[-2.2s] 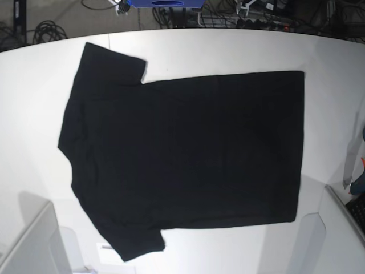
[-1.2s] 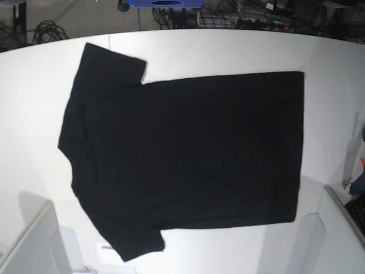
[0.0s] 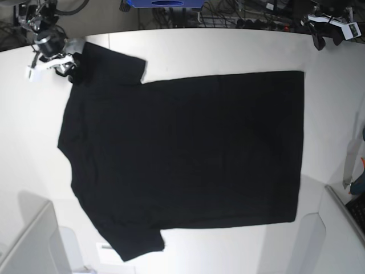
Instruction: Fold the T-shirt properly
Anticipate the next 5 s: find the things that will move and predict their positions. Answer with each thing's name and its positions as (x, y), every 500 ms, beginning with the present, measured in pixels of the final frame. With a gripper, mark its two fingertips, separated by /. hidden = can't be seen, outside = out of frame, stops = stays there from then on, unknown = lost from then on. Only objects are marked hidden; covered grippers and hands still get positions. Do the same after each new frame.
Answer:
black T-shirt: (174, 151) (174, 151) (174, 151) (176, 148) (184, 130) (187, 129) (188, 145) (189, 157) stops
robot's left gripper: (332, 47)/(316, 51) (324, 61)/(309, 66) (305, 79)/(292, 84) (289, 81)/(289, 81) (307, 58)/(307, 58) (310, 71)/(309, 71) (318, 105)/(318, 105) (311, 127)/(311, 127) (304, 138)/(304, 138) (345, 115)/(325, 130) (321, 99)/(304, 114)
robot's right gripper: (74, 86)/(64, 79) (90, 79)/(79, 73) (88, 72)/(88, 72) (88, 71)/(88, 70) (90, 51)/(89, 51) (93, 75)/(93, 75) (90, 136)/(90, 136) (98, 159)/(98, 158) (95, 159)/(94, 158) (70, 139)/(60, 128) (84, 111)/(78, 98)

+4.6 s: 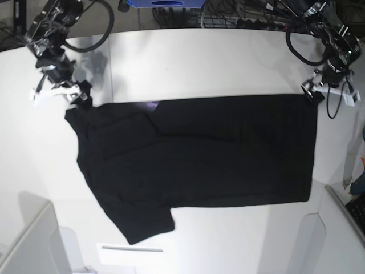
black T-shirt: (189, 157) (189, 157) (186, 139) (186, 123) (191, 110) (194, 99) stops
robot's left gripper: (331, 93)/(312, 108) (320, 103)/(304, 118) (296, 115)/(295, 116) (310, 71)/(309, 72) (310, 61)/(309, 61) (337, 45)/(320, 53) (351, 94)/(331, 101) (360, 101)/(340, 109) (364, 97)/(343, 104) (362, 104)/(345, 114) (336, 143)/(316, 147)
robot's right gripper: (80, 116)/(70, 104) (81, 117)/(76, 104) (72, 112)/(72, 111) (71, 64)/(70, 64) (71, 55)/(71, 54) (62, 64)/(55, 54) (83, 154)/(72, 146) (111, 192)/(96, 187) (132, 193)/(117, 190) (124, 187)/(123, 187) (125, 187)/(125, 187)

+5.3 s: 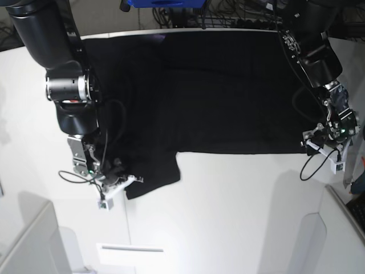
black T-shirt: (194, 99) (194, 99) (198, 103) (198, 102) (201, 91) (202, 80) (201, 75) stops
robot's left gripper: (330, 147)/(310, 152) (327, 149)/(307, 154) (311, 156)/(310, 156) (315, 156)/(314, 157) (314, 138)/(313, 138) (314, 116)/(314, 116) (313, 92)/(312, 92) (315, 83)/(314, 82) (315, 79)/(314, 79) (324, 81)/(305, 74) (318, 74)/(318, 74)
robot's right gripper: (125, 187)/(125, 187) (125, 187)/(125, 187) (125, 186)/(124, 186) (115, 184)/(115, 184) (94, 146)/(93, 146) (80, 114)/(80, 114) (85, 85)/(85, 85) (100, 67)/(99, 66) (101, 58)/(101, 58) (93, 56)/(85, 53) (115, 74)/(115, 74)

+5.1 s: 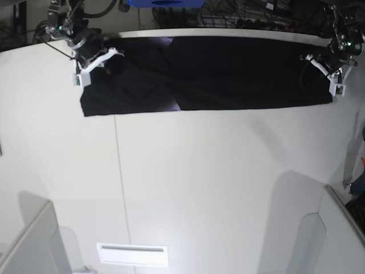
black T-shirt: (201, 74) (197, 116) (196, 114) (196, 114) (204, 113) (213, 113) (201, 114) stops
robot's left gripper: (315, 76)/(315, 75) (305, 111)/(305, 111) (339, 128)/(338, 128) (324, 112)/(304, 121) (321, 119)/(319, 120) (301, 116)/(300, 116) (250, 136)/(249, 136) (236, 132)/(235, 132) (233, 131)/(232, 131) (232, 131)/(230, 131) (232, 130)/(217, 132)
robot's right gripper: (115, 77)/(115, 77) (108, 118)/(108, 118) (106, 125)/(106, 125) (135, 115)/(135, 115) (137, 111)/(137, 111) stops

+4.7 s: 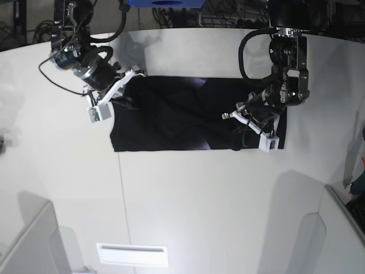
black T-shirt: (199, 114) (199, 114) (199, 114) (199, 114) (188, 116) (182, 119) (198, 120) (209, 119) stops
robot's left gripper: (231, 131)/(230, 131) (210, 123)/(191, 122) (313, 115)/(313, 115) (308, 102)/(308, 102) (281, 113)/(281, 113) (248, 115)/(248, 115) (240, 116)/(240, 116) (247, 110)/(246, 110) (248, 107)/(248, 107) (277, 91)/(277, 91) (290, 91)/(290, 91)
robot's right gripper: (136, 111)/(136, 111) (136, 113)/(135, 113) (124, 130)/(102, 128) (123, 127)/(104, 121) (131, 119)/(124, 117) (112, 130)/(111, 130) (185, 134)/(183, 134) (221, 126)/(219, 126) (220, 134)/(217, 134) (219, 135)/(217, 135) (244, 123)/(228, 126)

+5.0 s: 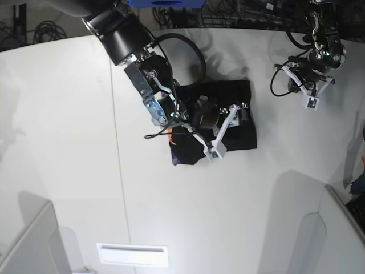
black T-shirt: (209, 119) (209, 119) (209, 119) (210, 122) (210, 122) (210, 122) (210, 122) (208, 118) (204, 110) (190, 97) (182, 89)
robot's left gripper: (290, 91)/(290, 91) (317, 93)/(317, 93) (329, 75)/(329, 75) (328, 76)/(328, 76) (324, 88)/(324, 88) (288, 119)/(265, 121) (241, 123)/(223, 134) (231, 122)/(227, 121) (210, 133)/(209, 129) (176, 122)/(176, 118) (179, 120)/(179, 115)
robot's right gripper: (244, 123)/(228, 126) (275, 121)/(260, 132) (172, 149)/(172, 149) (240, 132)/(240, 132) (224, 132)/(224, 132) (157, 141)/(157, 141) (138, 128)/(138, 128) (124, 130)/(124, 130) (97, 122)/(97, 122) (83, 119)/(83, 119) (84, 112)/(84, 112)

